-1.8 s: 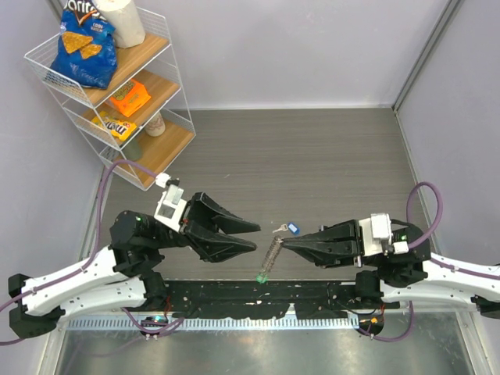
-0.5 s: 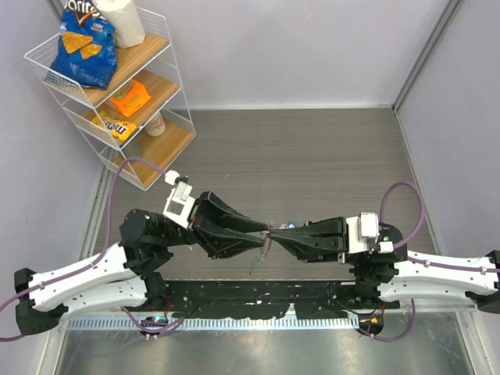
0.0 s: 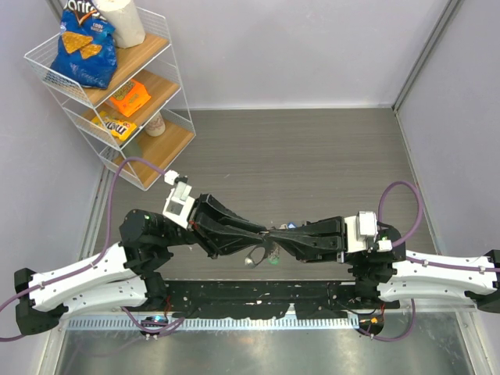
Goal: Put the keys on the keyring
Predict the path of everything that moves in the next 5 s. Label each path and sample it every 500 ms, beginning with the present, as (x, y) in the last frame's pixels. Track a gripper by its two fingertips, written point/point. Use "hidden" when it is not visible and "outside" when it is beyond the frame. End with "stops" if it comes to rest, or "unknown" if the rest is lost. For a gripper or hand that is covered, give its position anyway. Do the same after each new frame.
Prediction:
metal keyring with green tag: (263, 249) (260, 252) (261, 252) (263, 253) (259, 254) (258, 259) (257, 261) (255, 264) (255, 264) (258, 265) (260, 265)
robot's left gripper: (264, 231)/(262, 237) (263, 231)/(262, 237) (263, 235)/(263, 235) (263, 234)/(263, 234) (260, 236)/(260, 236) (256, 245)/(256, 245) (256, 250)/(256, 250) stops
robot's right gripper: (268, 231)/(268, 231) (267, 232)/(267, 231) (267, 232)/(267, 232) (293, 233)/(294, 219) (292, 215)/(300, 196) (289, 216)/(302, 208) (292, 225)/(306, 222) (293, 234)/(308, 232) (293, 230)/(302, 229) (292, 227)/(295, 226) (291, 228)/(292, 228)

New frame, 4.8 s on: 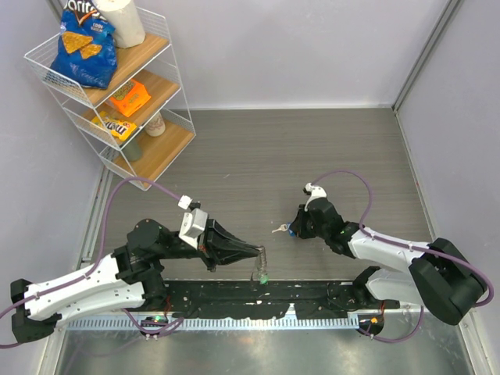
metal keyring with green tag: (260, 265) (260, 264) (260, 263) (256, 261) (255, 262) (251, 262) (248, 261) (248, 261) (250, 261) (250, 262) (249, 268)
key with blue tag: (286, 229) hidden hidden (284, 229) hidden hidden hidden hidden hidden (283, 218) (282, 229)
robot's left gripper: (258, 251)/(258, 251) (257, 250)/(257, 250) (256, 248)/(256, 248) (256, 248)/(256, 248) (254, 249)/(254, 249) (249, 250)/(249, 250) (248, 250)/(248, 250) (249, 250)/(249, 250) (249, 249)/(249, 249) (249, 249)/(249, 249) (249, 256)/(249, 256)
robot's right gripper: (292, 227)/(292, 227) (290, 226)/(290, 226) (286, 229)/(292, 226) (285, 223)/(295, 219) (282, 227)/(291, 224) (281, 225)/(290, 225) (285, 224)/(292, 224) (288, 223)/(288, 223) (290, 216)/(291, 216) (289, 210)/(289, 210) (282, 218)/(282, 218)

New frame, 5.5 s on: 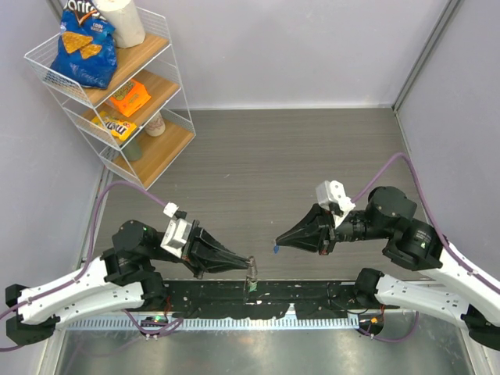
metal keyring with green tag: (250, 276) (254, 275) (255, 274) (253, 274) (254, 271) (253, 265) (252, 260) (254, 254) (249, 255) stops
key with blue tag: (276, 247) (266, 255) (262, 264) (261, 267) (258, 270) (258, 262) (257, 254) (256, 252) (252, 252) stops
robot's left gripper: (249, 264)/(249, 264) (253, 263)/(253, 263) (254, 263)/(254, 263) (252, 262)/(252, 262) (253, 260)/(253, 260) (253, 253)/(253, 253) (252, 244)/(252, 244) (250, 240)/(250, 240) stops
robot's right gripper: (275, 239)/(275, 239) (266, 248)/(266, 248) (261, 257)/(261, 257) (261, 261)/(261, 261) (269, 268)/(264, 253) (264, 257)/(262, 245) (260, 248)/(259, 239) (255, 245)/(254, 238) (251, 243)/(251, 239) stops

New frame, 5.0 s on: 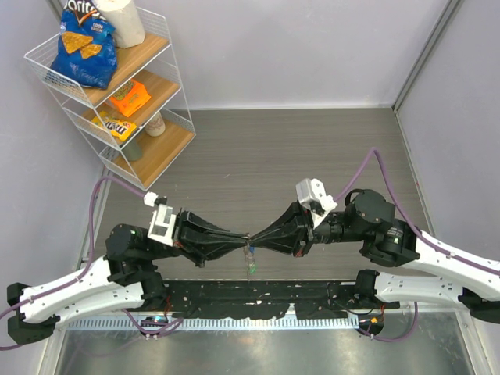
metal keyring with green tag: (248, 255) (254, 265) (254, 274) (249, 278) (248, 280) (243, 281) (243, 282) (244, 282) (241, 278) (240, 271) (241, 267)
key with blue tag: (252, 249) (259, 263) (258, 271) (255, 274) (252, 273) (249, 274) (247, 275) (247, 275) (248, 272) (245, 264) (246, 260)
robot's left gripper: (248, 237)/(247, 239) (243, 240)/(243, 251) (250, 252)/(250, 264) (246, 263)/(245, 274) (245, 263)/(245, 272) (244, 263)/(244, 269) (244, 264)/(244, 270) (245, 269)/(245, 269) (243, 264)/(243, 264) (241, 258)/(241, 258) (241, 256)/(241, 256)
robot's right gripper: (250, 241)/(250, 240) (258, 254)/(258, 254) (259, 265)/(259, 265) (255, 268)/(255, 267) (250, 267)/(250, 267) (247, 269)/(247, 269) (246, 270)/(246, 270) (246, 271)/(246, 270) (249, 271)/(248, 264) (253, 268)/(252, 256) (250, 262)/(249, 251)

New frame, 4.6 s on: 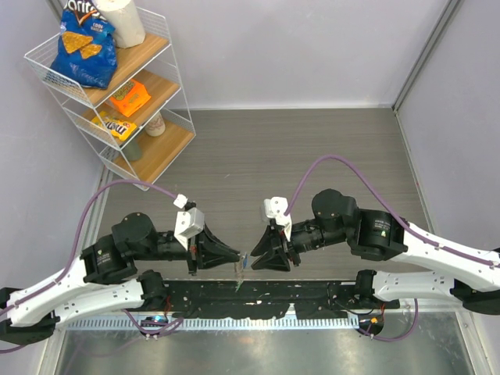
robot's left gripper: (241, 256)/(241, 256) (241, 255)/(241, 255) (241, 256)/(241, 256) (240, 256)/(240, 256) (239, 255)/(239, 255) (238, 250)/(238, 250) (239, 249)/(239, 249) (239, 248)/(239, 248) (238, 247)/(238, 247) (236, 246)/(236, 246) (234, 248)/(234, 255)
robot's right gripper: (253, 266)/(251, 255) (249, 260)/(248, 251) (245, 256)/(245, 251) (244, 255)/(244, 255) (244, 258)/(244, 258) (250, 262)/(249, 248) (246, 255)/(246, 241) (243, 253)/(242, 240) (239, 251)/(239, 243) (237, 250)/(237, 247) (242, 257)/(242, 256)

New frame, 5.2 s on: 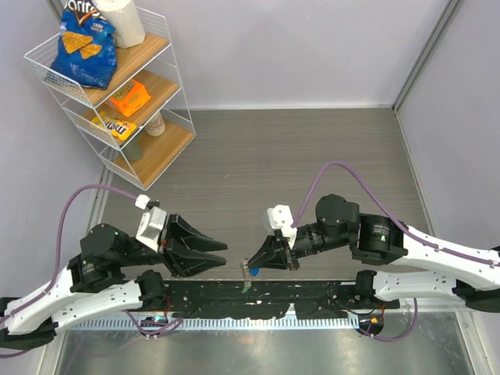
key with blue tag: (253, 271) (255, 273) (253, 272) (251, 272) (249, 270) (246, 267) (246, 263) stops
robot's left gripper: (228, 247)/(227, 259) (245, 257)/(245, 270) (246, 262)/(246, 272) (246, 265)/(246, 269) (246, 268)/(246, 268) (242, 263)/(242, 263) (241, 259)/(241, 259) (243, 259)/(243, 259) (243, 259)/(243, 259) (243, 257)/(243, 257) (245, 253)/(245, 253)
robot's right gripper: (249, 265)/(249, 264) (252, 269)/(252, 269) (248, 266)/(248, 265) (248, 267)/(248, 266) (248, 269)/(248, 269) (254, 275)/(252, 261) (251, 265)/(250, 251) (248, 259)/(248, 250) (247, 256)/(247, 255) (249, 258)/(249, 258) (250, 260)/(250, 260)

